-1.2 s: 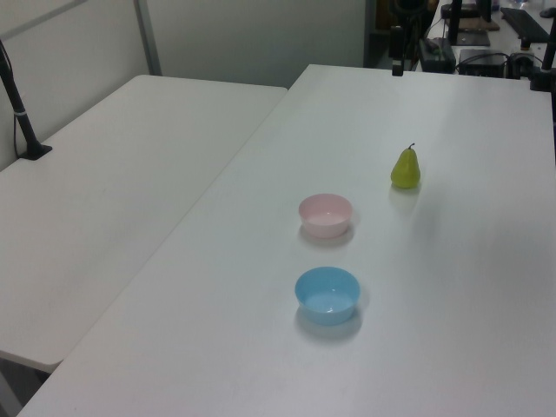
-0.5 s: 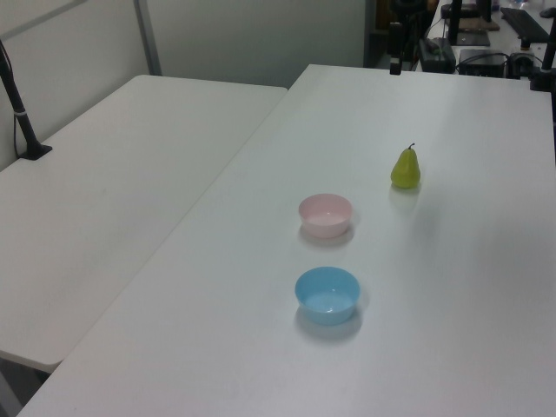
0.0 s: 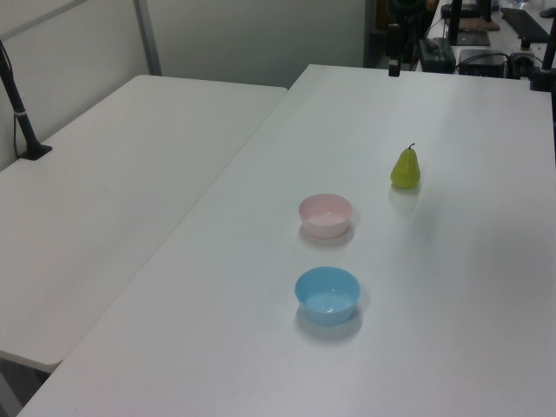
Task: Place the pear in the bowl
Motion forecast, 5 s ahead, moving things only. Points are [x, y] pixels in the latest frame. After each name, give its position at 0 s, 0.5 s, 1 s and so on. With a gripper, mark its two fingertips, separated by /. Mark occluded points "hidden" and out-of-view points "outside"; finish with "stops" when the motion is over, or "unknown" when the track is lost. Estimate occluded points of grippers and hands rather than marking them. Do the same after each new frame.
green pear: [406, 170] [406, 170] [406, 170] [406, 170] [406, 171] [407, 171] [400, 157] [370, 133] [337, 171] [325, 196] [317, 209]
gripper: [407, 64]/[395, 76] [368, 109]/[357, 124] [355, 147]/[347, 166] [391, 135]/[391, 154] [404, 157]/[407, 179] [407, 164]/[411, 184] [402, 150]/[405, 169] [374, 128]/[370, 144] [342, 168]/[333, 186] [331, 193]/[322, 213] [329, 195]/[317, 218]

